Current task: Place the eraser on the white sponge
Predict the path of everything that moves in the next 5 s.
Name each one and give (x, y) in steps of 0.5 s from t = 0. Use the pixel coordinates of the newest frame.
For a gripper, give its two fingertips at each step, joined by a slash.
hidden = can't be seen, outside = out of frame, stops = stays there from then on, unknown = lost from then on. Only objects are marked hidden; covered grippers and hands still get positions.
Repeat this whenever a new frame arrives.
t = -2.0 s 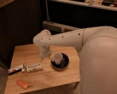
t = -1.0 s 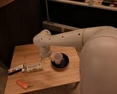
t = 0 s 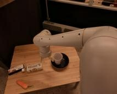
robot's right gripper: (41, 61)/(53, 60) (41, 61)/(53, 60) (42, 57)/(52, 54) (40, 56)/(49, 48) (38, 54)/(46, 47) (31, 56)/(36, 45) (24, 62)/(26, 50) (20, 66)/(22, 55) (17, 68)/(19, 57) (13, 71)/(14, 60) (11, 74)/(12, 63)

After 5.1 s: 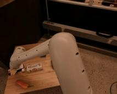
black eraser with white label: (16, 70) (16, 70) (16, 70) (16, 70) (16, 70) (16, 70) (16, 70) (16, 70) (16, 70) (17, 69) (19, 60)
robot's right gripper: (11, 74)/(12, 63) (10, 74)/(11, 63) (12, 74)/(13, 63) (13, 73)/(14, 63) (13, 74)/(14, 63) (13, 74)/(14, 64) (13, 74)/(14, 64) (14, 74)/(15, 64) (15, 72)/(15, 66) (16, 68)/(16, 67) (19, 57)/(19, 56)

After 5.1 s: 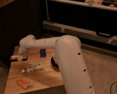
black eraser with white label: (19, 58) (30, 48) (44, 43) (49, 43) (44, 46) (42, 48) (42, 49) (42, 50) (42, 51) (43, 51) (43, 52)
robot's right gripper: (20, 54)/(21, 54) (31, 46)/(32, 46) (46, 41)/(46, 40) (50, 42)/(50, 41) (44, 45)/(44, 44) (43, 47)/(43, 46) (42, 47)/(43, 47) (42, 49)/(42, 48) (41, 51)/(44, 47) (39, 53)/(45, 46) (39, 53)/(46, 46)

